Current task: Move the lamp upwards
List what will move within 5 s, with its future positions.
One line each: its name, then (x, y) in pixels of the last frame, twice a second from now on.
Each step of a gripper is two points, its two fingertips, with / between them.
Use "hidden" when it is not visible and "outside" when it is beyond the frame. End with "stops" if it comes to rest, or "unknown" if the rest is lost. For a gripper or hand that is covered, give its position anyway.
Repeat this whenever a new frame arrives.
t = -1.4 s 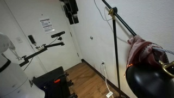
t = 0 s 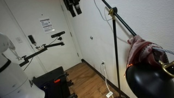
gripper: (81, 14)/(75, 17) outside/(72, 1) outside outside outside outside outside outside outside outside outside

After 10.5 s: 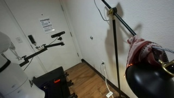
gripper: outside outside outside outside outside (100, 6)/(100, 6) (95, 0)/(95, 0) outside outside outside outside

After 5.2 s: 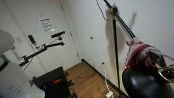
black and brass floor lamp: (142, 70) (142, 70) (142, 70) (142, 70) (142, 70) (143, 67) (144, 66) (144, 67) (144, 68) stops

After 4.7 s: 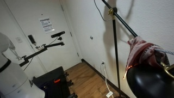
black and brass floor lamp: (145, 69) (145, 69) (145, 69) (145, 69) (145, 69) (145, 69) (145, 69) (143, 68) (142, 68) (141, 68) (140, 68)

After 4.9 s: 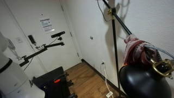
black and brass floor lamp: (140, 68) (140, 67) (140, 66) (141, 66) (141, 67) (142, 66) (141, 64) (138, 60) (137, 59) (136, 63) (136, 65)
gripper: outside (107, 0)/(107, 0) (107, 1)/(107, 1) (106, 1)/(106, 1) outside (106, 1)/(106, 1) (106, 3)/(106, 3) (106, 5)/(106, 5) (107, 6)/(107, 6) (109, 4)/(109, 5) (110, 3)/(110, 3)

